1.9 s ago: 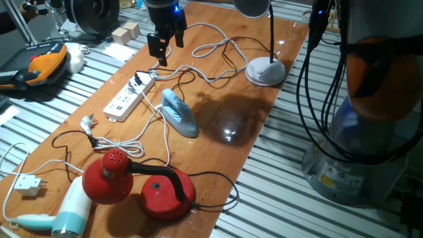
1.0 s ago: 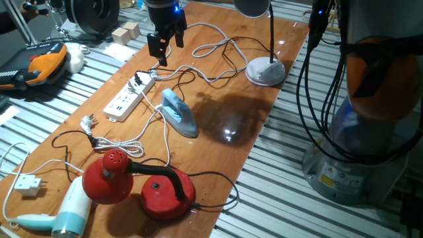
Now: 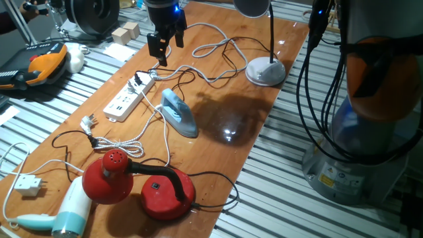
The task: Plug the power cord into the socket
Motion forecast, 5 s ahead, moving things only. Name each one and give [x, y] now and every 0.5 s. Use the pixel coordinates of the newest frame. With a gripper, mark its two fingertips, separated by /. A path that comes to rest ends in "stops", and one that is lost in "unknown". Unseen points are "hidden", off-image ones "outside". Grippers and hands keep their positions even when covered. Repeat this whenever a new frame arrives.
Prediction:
gripper: [163, 63]/[179, 46] [166, 61]/[177, 50] [167, 60]/[173, 54] [165, 60]/[165, 60] [160, 66]/[160, 66] [156, 73]/[156, 73] [150, 80]/[150, 80] [144, 86]/[144, 86] [141, 89]/[141, 89] [141, 89]/[141, 89] [139, 85]/[139, 85]

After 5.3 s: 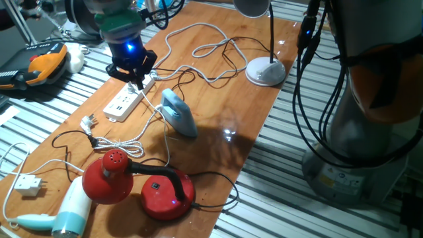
gripper: [139, 85]/[139, 85] [139, 85]/[139, 85] [139, 85]/[139, 85] [138, 86]/[138, 86] [125, 96]/[125, 96] [115, 104]/[115, 104] [113, 110]/[113, 110] [113, 111]/[113, 111] [113, 111]/[113, 111] [111, 111]/[111, 111] [103, 116]/[103, 116]

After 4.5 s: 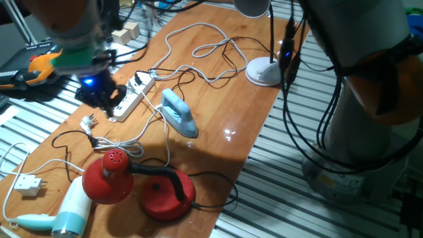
gripper: [111, 112]/[111, 112] [102, 116]/[102, 116] [96, 112]/[96, 112] [96, 112]/[96, 112] [93, 116]/[93, 116] [93, 116]/[93, 116] [90, 113]/[90, 113] [89, 111]/[89, 111] [89, 111]/[89, 111] [89, 111]/[89, 111] [86, 118]/[86, 118]

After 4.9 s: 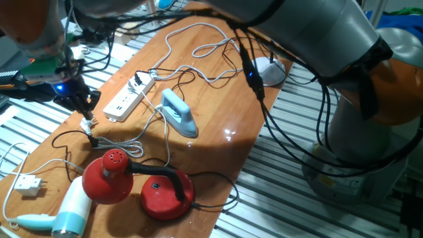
gripper: [87, 116]/[87, 116] [87, 121]/[87, 121] [86, 121]/[96, 121] [82, 125]/[98, 125] [82, 129]/[97, 129] [83, 132]/[99, 131] [84, 135]/[100, 134] [84, 137]/[99, 136] [87, 137]/[96, 136] [85, 137]/[97, 136] [80, 135]/[96, 134]

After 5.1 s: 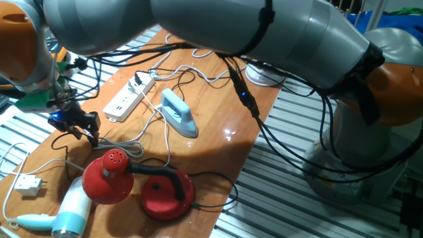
black power plug: [93, 141] [93, 141] [93, 142] [93, 142] [93, 142] [93, 142] [93, 141] [92, 140] [93, 135] [94, 125] [96, 114]
gripper: [79, 135]/[94, 134] [78, 135]/[94, 135] [80, 137]/[95, 137] [81, 139]/[96, 139] [82, 139]/[96, 139] [85, 139]/[94, 139] [88, 139]/[92, 139] [88, 138]/[92, 138] [88, 133]/[92, 133] [87, 128]/[91, 128] [90, 116]/[94, 116]

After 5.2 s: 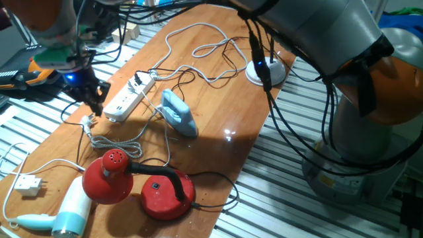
black power plug: [96, 110] [100, 108] [104, 105] [107, 103] [109, 100] [114, 93] [119, 91] [123, 88] [124, 89] stops
gripper: [93, 110]/[97, 110] [103, 102]/[107, 102] [104, 102]/[108, 102] [104, 102]/[108, 102] [107, 98]/[111, 98] [112, 91]/[115, 92] [119, 86]/[122, 87] [121, 86]/[124, 87] [121, 88]/[124, 89] stops

